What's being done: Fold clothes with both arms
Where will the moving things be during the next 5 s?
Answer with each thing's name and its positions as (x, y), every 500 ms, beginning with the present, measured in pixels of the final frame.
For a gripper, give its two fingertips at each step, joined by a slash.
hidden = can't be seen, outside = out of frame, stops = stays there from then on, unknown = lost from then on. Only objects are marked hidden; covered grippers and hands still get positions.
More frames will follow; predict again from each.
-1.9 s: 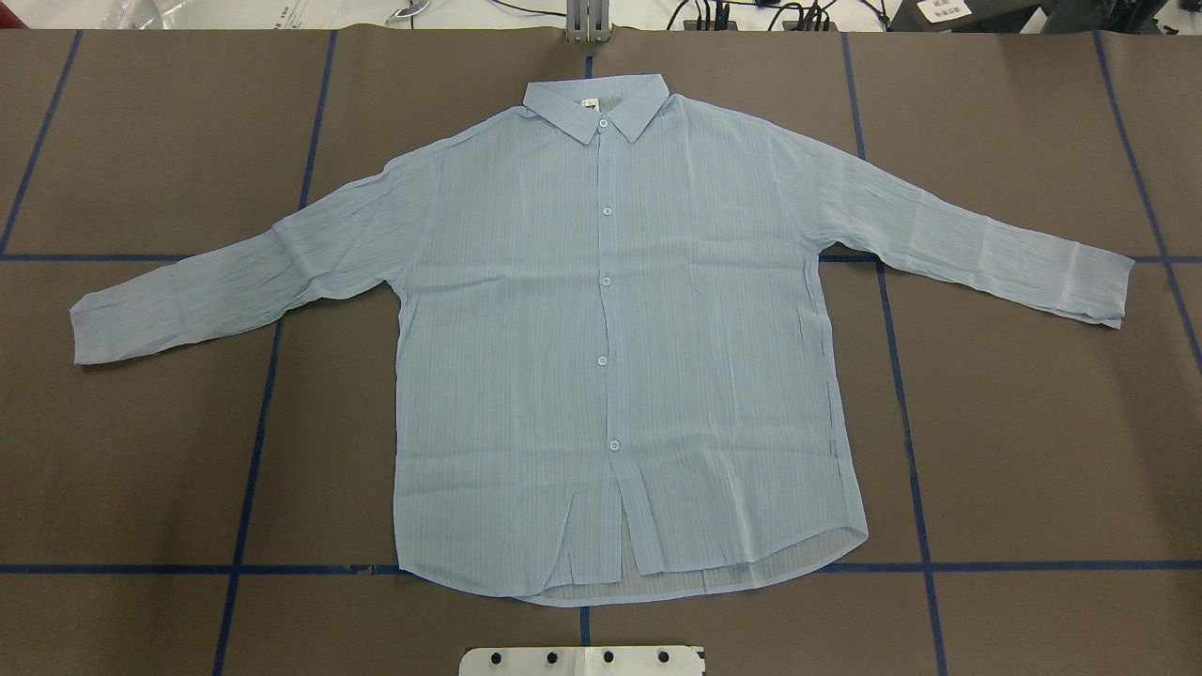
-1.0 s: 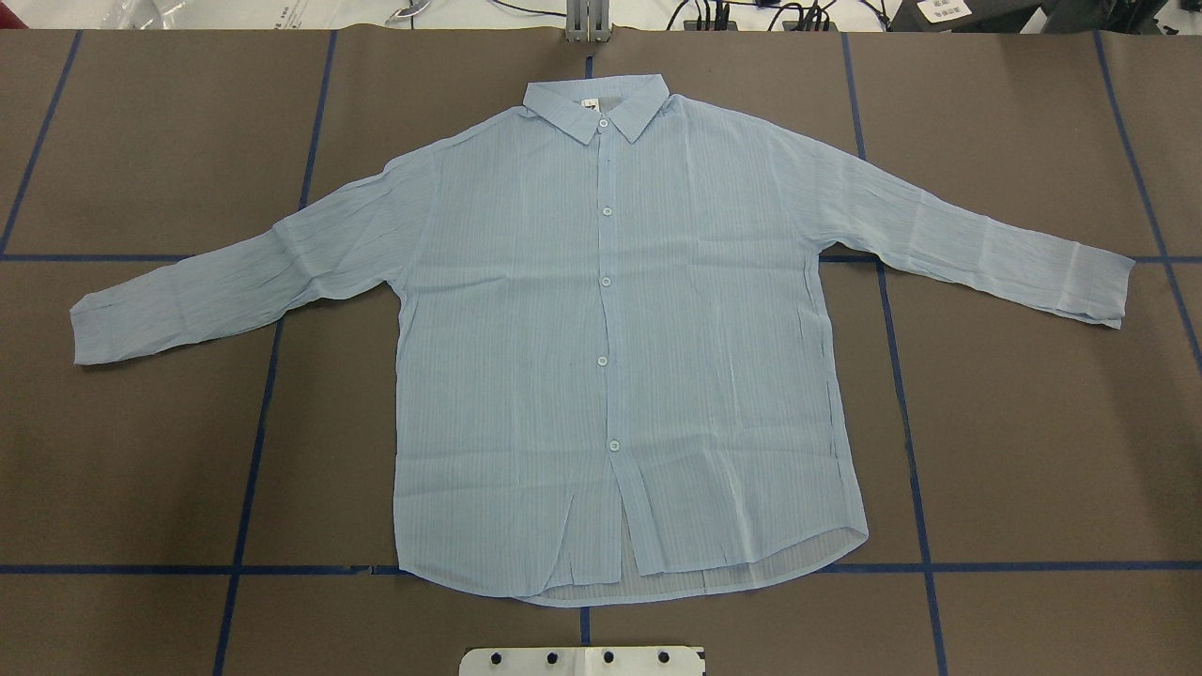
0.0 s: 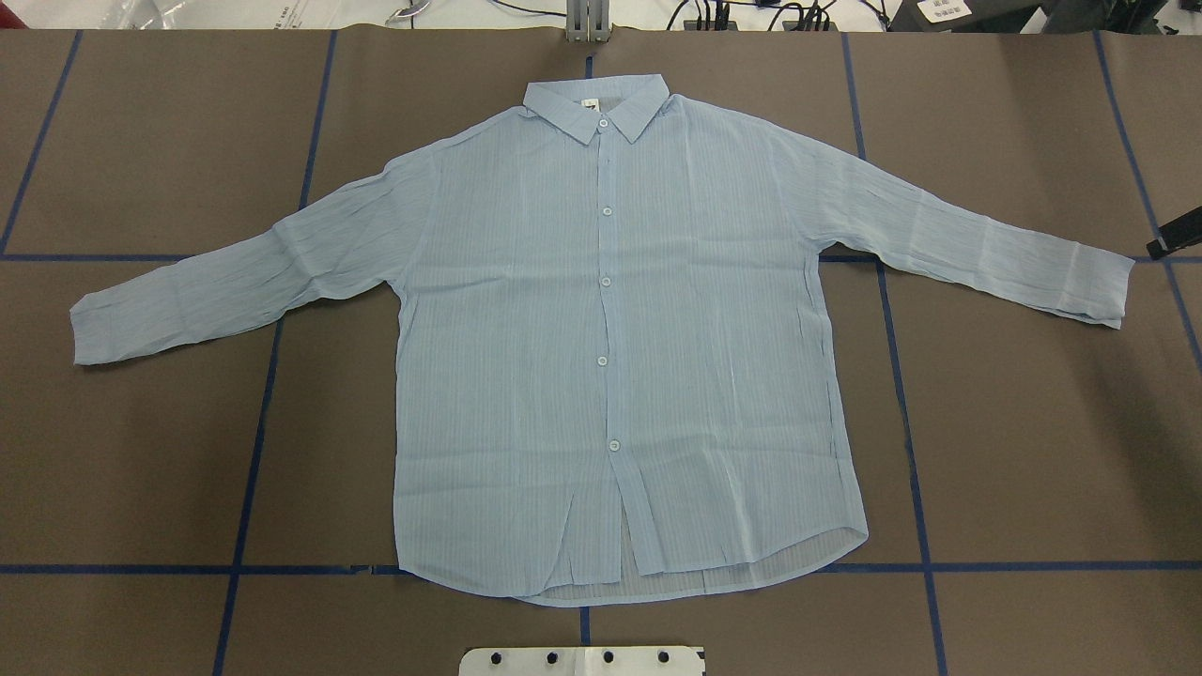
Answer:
robot's right gripper: (1156, 253)/outside (1126, 273)/(1184, 263) (1104, 292)/(1160, 283) (1098, 306)/(1153, 297) (1091, 315)/(1134, 308) (1087, 318)/(1123, 312) (1097, 313)/(1133, 307) (1096, 315)/(1131, 310) (1105, 313)/(1128, 310) (1114, 305)/(1126, 303) (1116, 289)/(1116, 289)

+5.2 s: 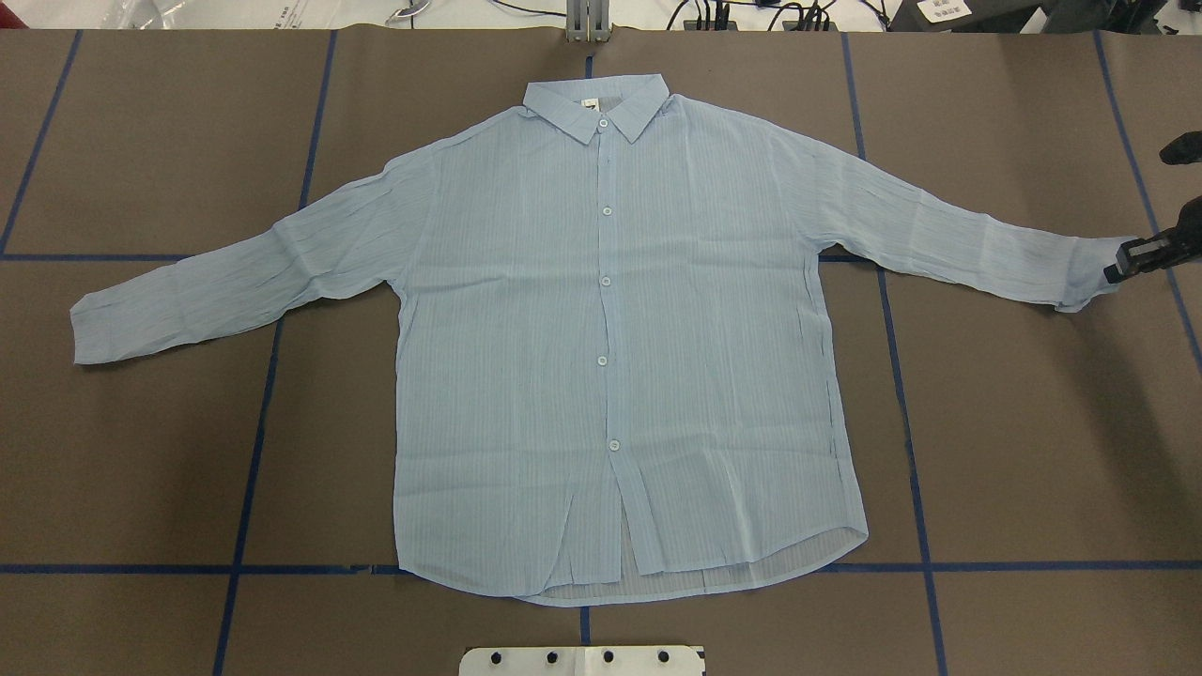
light blue button-up shirt: (608, 332) (604, 333) (589, 334) (584, 336) (579, 338) stops
robot's left gripper: outside outside outside outside outside outside outside outside outside/(2, 239) (5, 314)/(67, 302) (49, 349)/(101, 337)
robot's right gripper: (1109, 275)/(1109, 275) (1059, 224)/(1059, 224) (880, 146)/(880, 146) (682, 96)/(682, 96) (578, 159)/(578, 159) (507, 227)/(507, 227) (449, 272)/(472, 262) (445, 252)/(515, 230) (594, 240)/(667, 223) (724, 244)/(800, 224) (764, 255)/(842, 233)

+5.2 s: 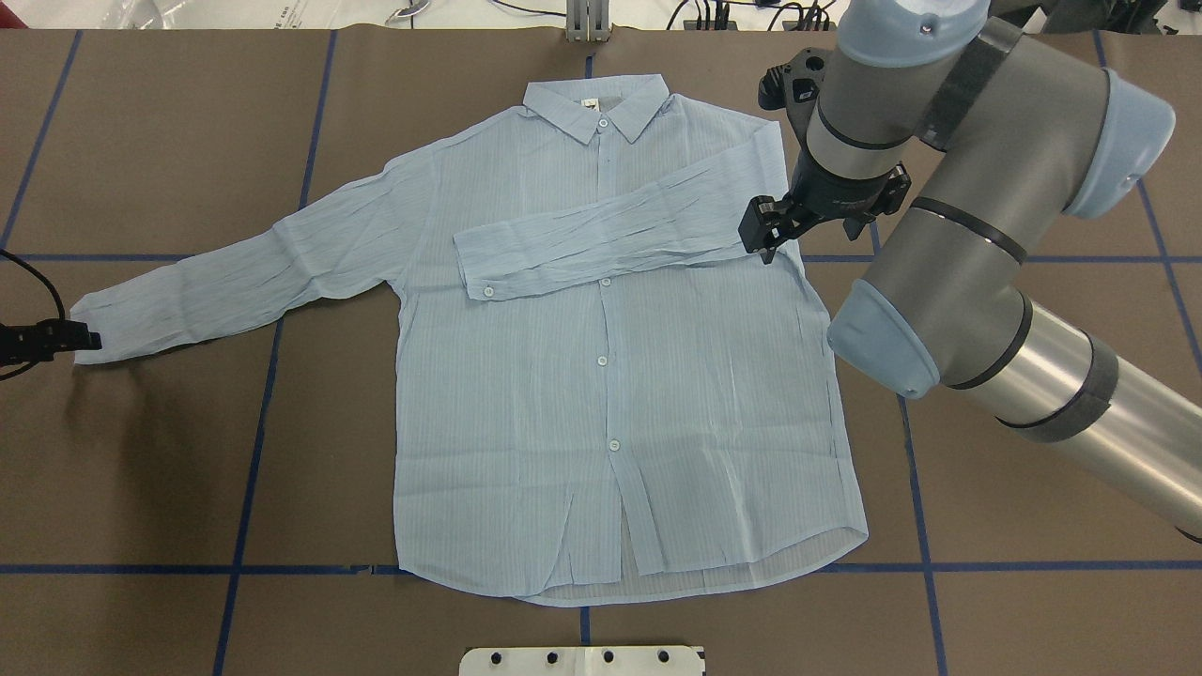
light blue button-up shirt: (573, 340) (573, 340) (573, 340) (573, 340) (573, 340) (573, 340) (575, 340) (579, 340) (590, 342) (601, 344) (611, 348)
robot's left gripper: (49, 352)/(99, 341) (60, 356)/(97, 348) (64, 359)/(99, 352) (66, 362)/(100, 355) (67, 364)/(99, 357) (75, 362)/(95, 358) (90, 356)/(90, 356) (105, 330)/(106, 330) (202, 218)/(203, 218) (339, 105)/(340, 104) (531, 37)/(531, 37)
robot's right gripper: (766, 257)/(844, 235) (769, 259)/(846, 237) (769, 262)/(846, 240) (769, 263)/(846, 240) (769, 262)/(846, 240) (769, 262)/(847, 240) (778, 263)/(856, 241) (805, 263)/(884, 243) (857, 280)/(937, 259) (908, 301)/(989, 277) (922, 299)/(1003, 275)

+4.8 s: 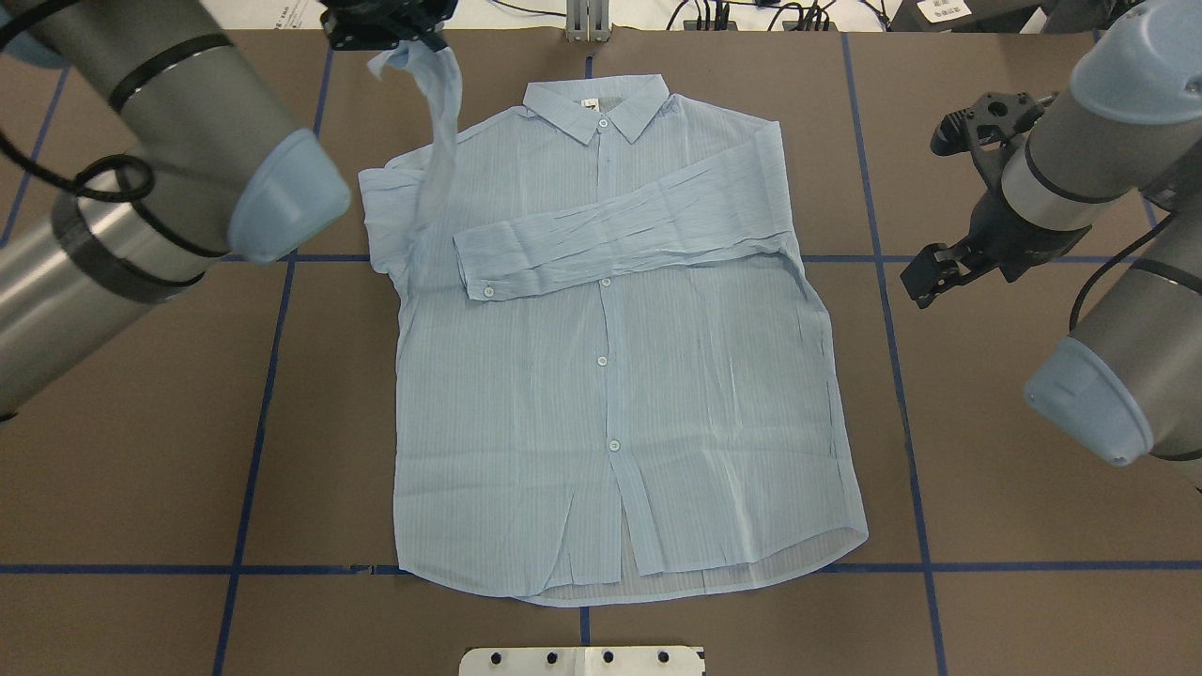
robot's left gripper: (441, 43)/(441, 43) (599, 88)/(599, 88) (638, 182)/(638, 182) (695, 266)/(697, 266) (676, 295)/(727, 291) (661, 284)/(730, 281) (652, 258)/(719, 253) (647, 260)/(710, 255) (677, 263)/(739, 257) (706, 259)/(769, 253) (709, 239)/(774, 230)
robot's right gripper: (920, 300)/(1000, 276) (922, 299)/(1002, 275) (915, 295)/(994, 272) (908, 291)/(984, 269) (904, 290)/(980, 268) (901, 290)/(977, 267) (900, 289)/(976, 266) (901, 289)/(977, 266) (903, 287)/(979, 264) (907, 282)/(983, 259) (908, 278)/(986, 256)

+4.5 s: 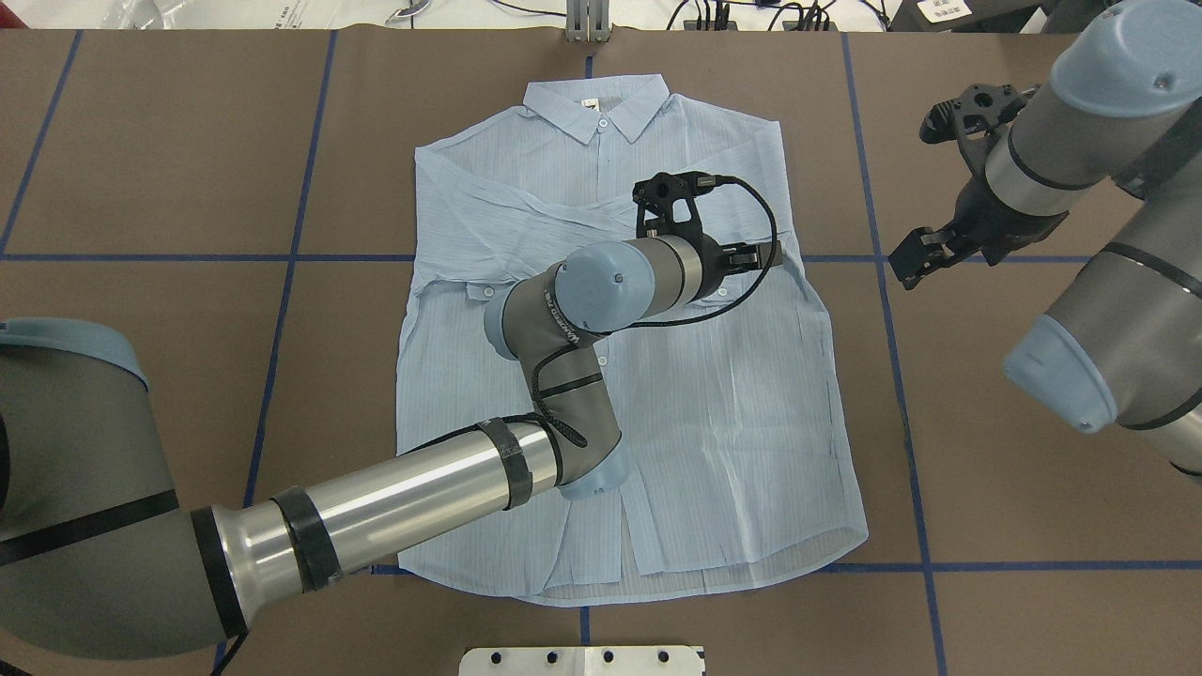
robot's left gripper: (706, 259)/(770, 253) (708, 239)/(773, 230) (588, 268)/(654, 260) (423, 314)/(495, 317) (354, 334)/(428, 339) stops
robot's right gripper: (907, 282)/(983, 259) (908, 278)/(986, 256) (861, 307)/(940, 293) (805, 415)/(878, 409) (827, 484)/(898, 476) (823, 505)/(885, 497) (832, 515)/(867, 510) (836, 520)/(873, 515) stops

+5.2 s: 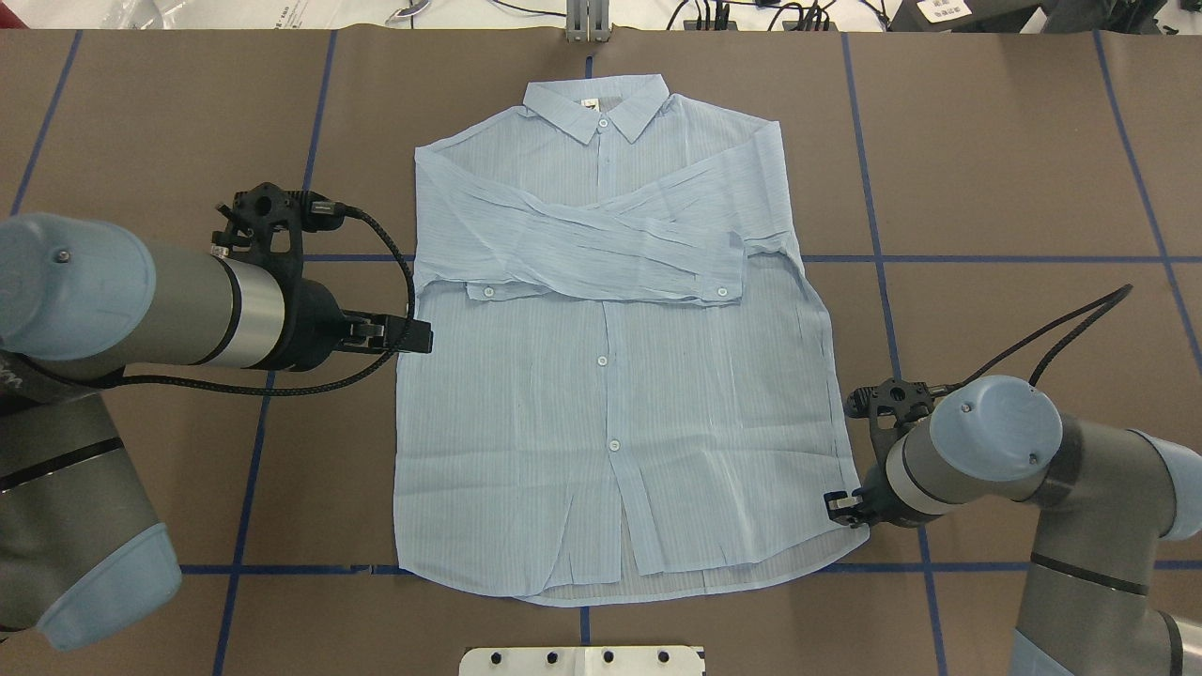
robot's left gripper: (353, 336)/(427, 341) (352, 336)/(427, 341) (324, 364)/(399, 363) (351, 499)/(426, 484) (352, 595)/(422, 576) (372, 598)/(430, 582) (378, 585)/(427, 571) (387, 568)/(429, 555) (390, 566)/(429, 554) (395, 565)/(425, 556) (400, 563)/(420, 557)
robot's right gripper: (847, 520)/(868, 518) (856, 518)/(856, 518) (853, 508)/(853, 508) (855, 498)/(855, 498) (855, 494)/(855, 494) (856, 492)/(856, 492) stops

